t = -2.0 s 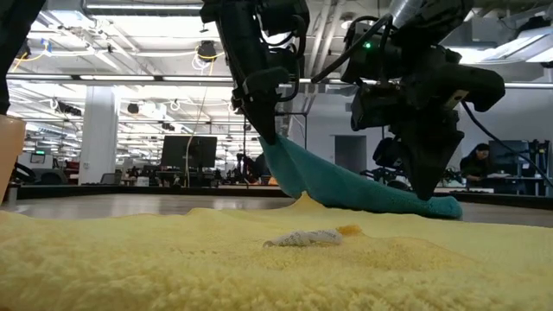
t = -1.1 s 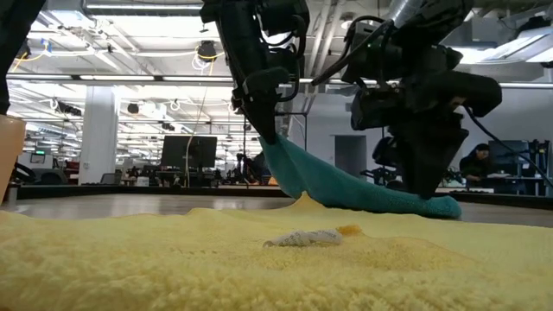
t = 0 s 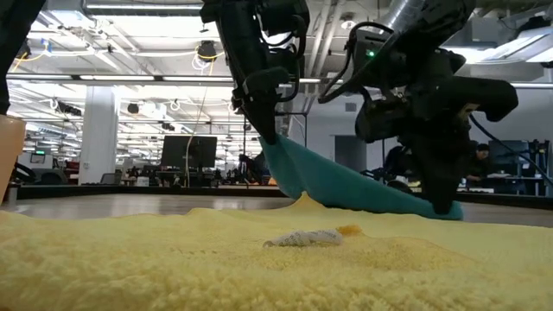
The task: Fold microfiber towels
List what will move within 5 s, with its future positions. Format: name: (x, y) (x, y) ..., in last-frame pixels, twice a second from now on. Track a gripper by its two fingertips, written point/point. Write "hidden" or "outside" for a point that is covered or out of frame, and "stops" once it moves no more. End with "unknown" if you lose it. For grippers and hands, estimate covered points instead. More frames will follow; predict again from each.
teal microfiber towel: (346, 186) (356, 179) (354, 176) (359, 181) (364, 185) (368, 193) (368, 200) stops
robot's left gripper: (272, 144)/(272, 144) (277, 135)/(277, 135) (277, 127)/(277, 127) (282, 145)/(282, 145) (297, 162)/(297, 162) (299, 172)/(299, 172) (301, 168)/(309, 169) (286, 179)/(285, 181) (293, 194)/(292, 200) (298, 192)/(297, 197) (291, 198)/(291, 202)
robot's right gripper: (442, 211)/(440, 212) (454, 191)/(454, 191) (439, 173)/(439, 173) (433, 171)/(433, 171) (439, 171)/(439, 171) (440, 172)/(440, 171) (434, 173)/(434, 171) (432, 147)/(432, 150) (419, 119)/(418, 125) stops

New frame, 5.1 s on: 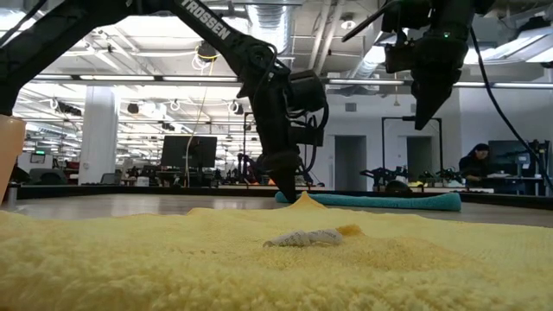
teal microfiber towel: (369, 200) (376, 197) (384, 194) (385, 188) (372, 182) (357, 183) (360, 180) (371, 178) (383, 176) (389, 181) (393, 184)
robot's left gripper: (290, 198)/(291, 202) (306, 182)/(306, 183) (345, 158)/(345, 158) (341, 151)/(341, 151) (329, 136)/(329, 136) (312, 135)/(312, 135) (325, 125)/(325, 125) (329, 125)/(329, 125) (364, 112)/(364, 112) (377, 121)/(377, 121) (387, 133)/(387, 133)
robot's right gripper: (419, 123)/(418, 129) (428, 113)/(427, 120) (429, 94)/(429, 103) (424, 92)/(420, 101) (428, 145)/(426, 149) (434, 187)/(431, 187) (432, 211)/(429, 209) (415, 173)/(414, 174) (416, 125)/(417, 133) (416, 107)/(417, 117) (416, 107)/(417, 116)

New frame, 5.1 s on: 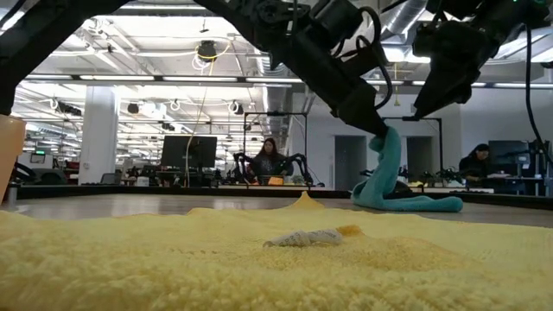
teal microfiber towel: (394, 184) (397, 186) (401, 190) (405, 193) (409, 196) (409, 196) (409, 196) (409, 197) (407, 196) (405, 193) (407, 190)
robot's left gripper: (388, 134)/(388, 134) (388, 137)/(390, 138) (388, 129)/(395, 131) (360, 108)/(367, 106) (344, 64)/(350, 60) (344, 63)/(351, 59) (342, 65)/(349, 60) stops
robot's right gripper: (416, 107)/(417, 116) (416, 107)/(417, 116) (416, 107)/(417, 117) (426, 136)/(419, 142) (419, 179)/(413, 182) (411, 192)/(408, 192) (417, 192)/(415, 190) (420, 193)/(416, 192) (417, 191)/(417, 191) (417, 188)/(417, 188) (438, 178)/(439, 178)

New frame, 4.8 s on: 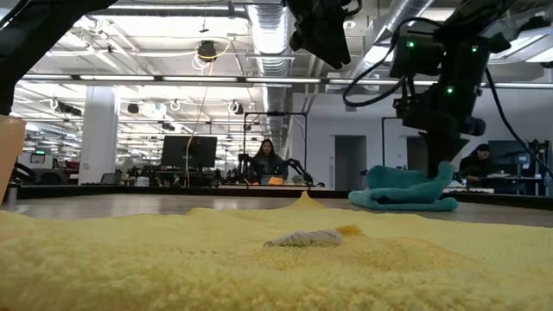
teal microfiber towel: (405, 190) (409, 190) (416, 194) (418, 194) (420, 198) (421, 199) (421, 199) (421, 199) (421, 199) (421, 199) (408, 199)
robot's left gripper: (340, 67)/(347, 63) (340, 67)/(347, 63) (340, 67)/(347, 63) (340, 67)/(347, 63) (336, 69)/(343, 65) (333, 100)/(338, 97) (358, 156)/(372, 145) (375, 202)/(389, 189) (372, 206)/(386, 194) (372, 204)/(386, 193) (377, 198)/(378, 198)
robot's right gripper: (431, 177)/(431, 177) (448, 180)/(449, 180) (450, 182)/(455, 182) (440, 180)/(459, 180) (462, 183)/(479, 181) (436, 145)/(447, 147) (433, 112)/(439, 118) stops

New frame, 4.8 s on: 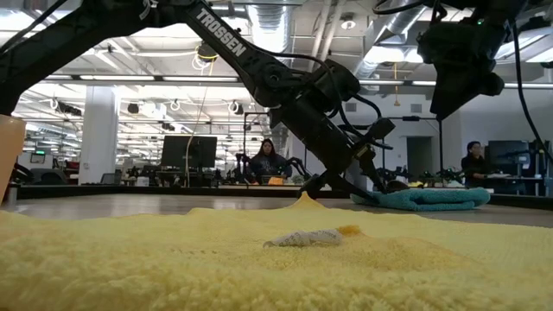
teal microfiber towel: (421, 199) (390, 198) (359, 198) (302, 196) (291, 196) stops
robot's left gripper: (374, 202)/(382, 196) (371, 204)/(371, 204) (307, 197)/(307, 197) (250, 202)/(250, 202) (245, 201)/(252, 202) (269, 171)/(278, 168) (287, 181)/(296, 179) (292, 178)/(301, 176) (285, 195)/(300, 194) (281, 210)/(294, 213) (284, 212)/(285, 212)
robot's right gripper: (433, 112)/(439, 118) (433, 112)/(439, 118) (435, 110)/(439, 116) (422, 102)/(426, 108) stops

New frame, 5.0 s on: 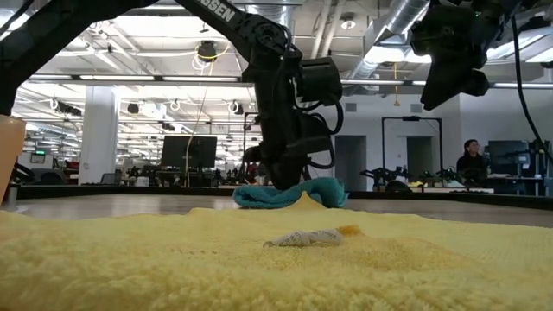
teal microfiber towel: (291, 194) (251, 156) (210, 117) (113, 74) (2, 30) hidden hidden hidden hidden hidden hidden
robot's left gripper: (284, 212)/(285, 212) (267, 173)/(267, 173) (223, 113)/(223, 113) (119, 30)/(119, 30) outside outside outside outside outside outside outside
robot's right gripper: (423, 102)/(427, 109) (423, 102)/(427, 109) (425, 101)/(428, 108) (424, 101)/(428, 108) (422, 96)/(425, 104) (414, 80)/(416, 90) stops

